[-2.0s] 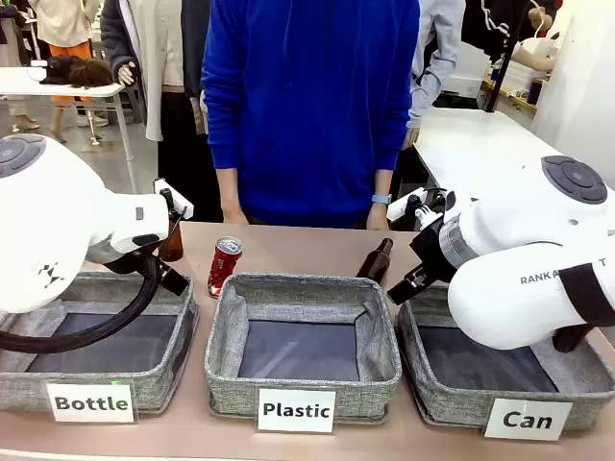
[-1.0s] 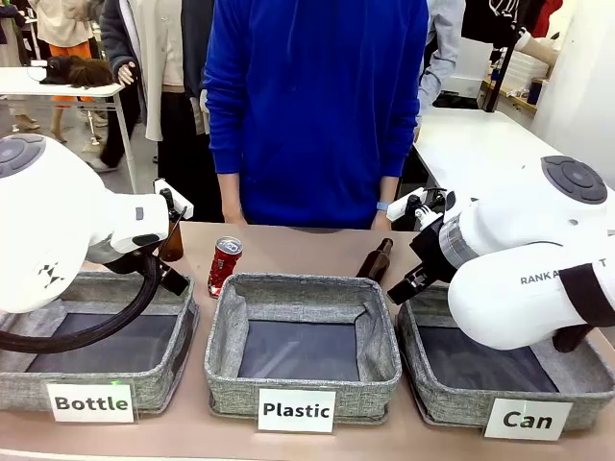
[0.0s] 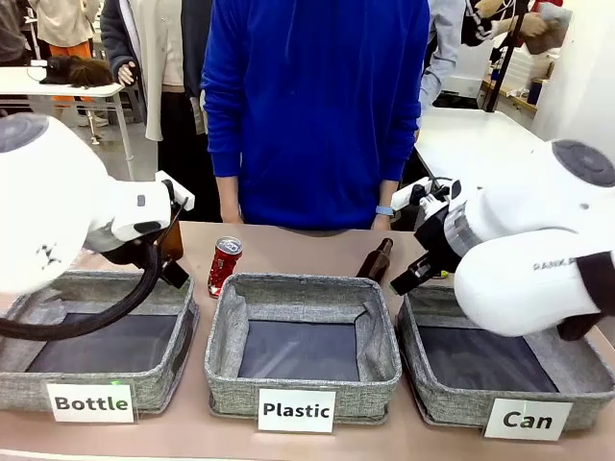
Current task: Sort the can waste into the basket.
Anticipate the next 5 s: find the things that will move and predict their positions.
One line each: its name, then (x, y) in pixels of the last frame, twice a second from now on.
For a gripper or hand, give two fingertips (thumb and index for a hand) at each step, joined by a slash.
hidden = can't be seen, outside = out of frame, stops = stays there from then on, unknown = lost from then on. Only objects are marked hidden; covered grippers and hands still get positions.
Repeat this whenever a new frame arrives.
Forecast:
brown glass bottle: (372, 270) (372, 270) (372, 270) (372, 270) (372, 270) (372, 270) (372, 270) (372, 270) (372, 270) (372, 270) (360, 244)
hand on the right: (370, 241)/(378, 252) (369, 241)/(377, 252) (368, 242)/(376, 252) (368, 242)/(375, 253) (367, 242)/(375, 253) (367, 242)/(375, 253) (366, 241)/(374, 251) (365, 239)/(373, 250) (362, 251)/(372, 259) (359, 265)/(372, 270) (357, 233)/(367, 256)
robot's left gripper: (184, 285)/(147, 264) (142, 236)/(87, 217) (147, 225)/(89, 208) (143, 233)/(85, 215) (143, 233)/(86, 215) (80, 164)/(46, 166) outside outside outside outside outside
robot's right gripper: (430, 258)/(397, 279) (502, 234)/(465, 236) (554, 218)/(520, 209) (541, 223)/(505, 216) (541, 223)/(506, 216) outside outside outside outside stops

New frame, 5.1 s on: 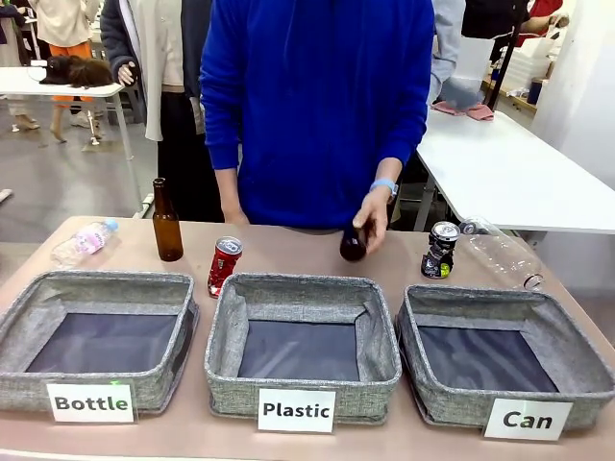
brown glass bottle: (357, 237) (321, 180) (253, 214) (186, 249) (126, 314) (111, 349) (103, 343) stops
hand on the left: (248, 225)/(239, 236) (283, 188)/(280, 206) (236, 219)/(217, 230) (190, 251)/(155, 254) (154, 301)/(98, 313) (196, 264)/(143, 278) (262, 187)/(254, 192) (220, 227)/(214, 238) (227, 225)/(222, 236) (255, 214)/(253, 226) (237, 210)/(223, 210)
hand on the right: (357, 225)/(366, 252) (330, 172)/(316, 195) (337, 194)/(333, 208) (345, 215)/(349, 221) (358, 230)/(366, 237) (361, 233)/(368, 242) (345, 233)/(352, 244) (336, 232)/(344, 243) (340, 233)/(348, 243) (347, 234)/(355, 244) (353, 236)/(361, 246)
robot's left gripper: outside outside (123, 209)/(114, 233) (71, 189)/(64, 218) outside outside outside (38, 183)/(25, 203) (125, 199)/(101, 198) (115, 195)/(92, 195) (181, 209)/(160, 200)

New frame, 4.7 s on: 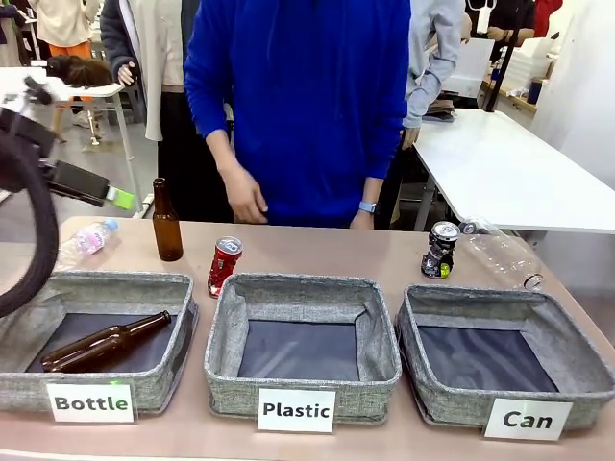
brown glass bottle: (166, 224) (166, 224) (169, 223) (185, 207) (173, 208) (76, 292) (68, 318) (66, 324) stops
hand on the left: (266, 209)/(265, 222) (217, 211)/(195, 203) (190, 223)/(163, 221) (200, 205)/(171, 219) (183, 194)/(160, 208) (109, 268)/(68, 285) (117, 302)/(91, 316) (141, 275)/(116, 287) (197, 236)/(181, 242) (236, 219)/(228, 225) (225, 225)/(216, 236)
robot's left gripper: (139, 206)/(116, 201) (168, 201)/(148, 195) outside outside outside outside outside outside (17, 186)/(5, 193) (159, 177)/(141, 163) (193, 189)/(183, 169)

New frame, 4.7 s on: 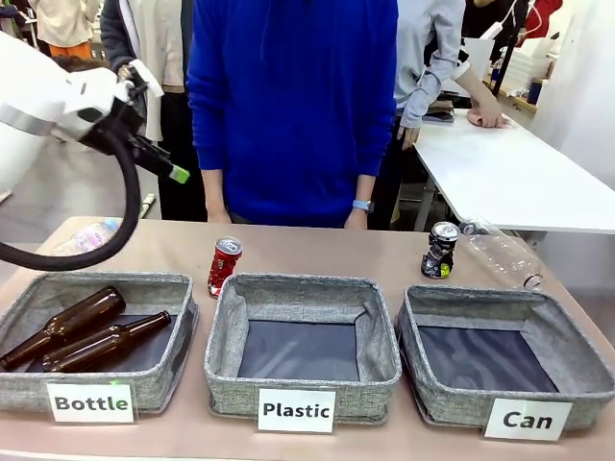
large clear plastic bottle: (501, 254) (501, 254) (501, 254) (501, 254) (501, 254) (501, 254) (502, 254) (504, 254) (475, 218) (438, 174) (391, 156)
hand on the left: (230, 225)/(221, 235) (221, 225)/(213, 236) (213, 225)/(205, 236) (211, 226)/(204, 238) (221, 226)/(214, 238) (238, 226)/(229, 237) (245, 225)/(236, 237) stops
hand on the right: (343, 233)/(351, 244) (338, 232)/(346, 243) (333, 231)/(341, 241) (336, 230)/(344, 240) (345, 229)/(353, 240) (381, 204)/(386, 214) (430, 213)/(447, 215) (476, 254)/(519, 244) (464, 214)/(484, 223) (438, 153)/(423, 189) (399, 128)/(362, 171)
robot's left gripper: (185, 178)/(168, 159) (189, 189)/(179, 170) (196, 187)/(187, 165) (189, 219)/(192, 192) (202, 259)/(212, 230) (195, 266)/(208, 239) (205, 272)/(220, 246) (209, 279)/(227, 255) (217, 282)/(236, 258) (226, 285)/(243, 266) (232, 283)/(246, 269)

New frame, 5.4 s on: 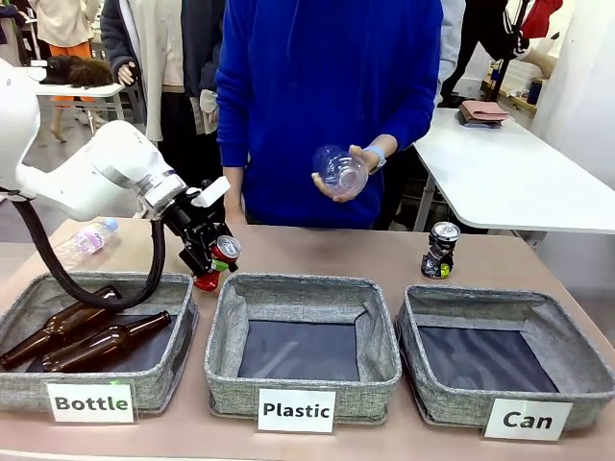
crushed red can: (216, 263) (159, 226) (87, 249) (137, 229) (83, 232) (110, 220) (263, 187) (460, 225) (502, 262) (543, 299) (535, 297)
large clear plastic bottle: (340, 171) (323, 241) (286, 352) (297, 363) stops
hand on the left: (246, 225)/(237, 235) (244, 225)/(235, 235) (241, 224)/(232, 234) (233, 225)/(225, 235) (222, 226)/(214, 237) (208, 229)/(201, 240) (205, 231)/(198, 243) (207, 231)/(200, 243) outside outside outside
hand on the right: (351, 149)/(314, 176) (357, 218)/(316, 230) (361, 238)/(358, 272) (338, 205)/(338, 215) (342, 224)/(348, 233) (333, 231)/(341, 242) (335, 235)/(343, 246) (337, 233)/(345, 244) outside outside outside
robot's left gripper: (236, 277)/(241, 272) (173, 220)/(173, 220) (119, 274)/(119, 274) (181, 247)/(181, 247) (120, 243)/(120, 243) (143, 233)/(143, 233) (303, 206)/(303, 206) (513, 257)/(513, 257) (600, 350)/(600, 350) (590, 348)/(608, 322) (563, 305)/(581, 269)

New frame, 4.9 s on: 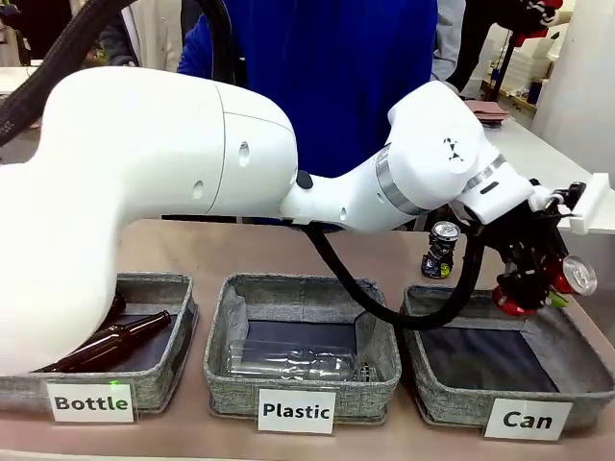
crushed red can: (543, 286) (504, 341) (503, 345) stops
small plastic bottle with pink label: hidden hidden hidden (180, 227) (238, 221) (263, 224) (286, 237) (291, 283) (295, 328) (296, 337) (296, 337)
hand on the left: outside outside outside (194, 223)/(157, 237) (247, 216)/(226, 238) (259, 218)/(259, 240) (271, 229)/(287, 255) (273, 219)/(278, 236) (274, 208)/(268, 216) (238, 219)/(230, 228) (210, 226)/(203, 237)
hand on the right: outside outside outside (359, 236)/(367, 247) (359, 238)/(367, 248) (359, 239)/(367, 249) (359, 239)/(367, 250) (356, 239)/(364, 249) (352, 238)/(360, 249) (337, 236)/(345, 247) (328, 233)/(336, 244)
robot's left gripper: (573, 311)/(586, 285) (553, 281)/(566, 244) (546, 282)/(560, 241) (446, 252)/(459, 224) (309, 221)/(320, 206) (110, 146)/(142, 160) (24, 167)/(62, 188) stops
robot's right gripper: outside outside outside outside outside (565, 255)/(564, 203) (526, 228)/(539, 169) (525, 225)/(541, 164) (526, 224)/(541, 163) (526, 224)/(541, 163) (531, 209)/(532, 164)

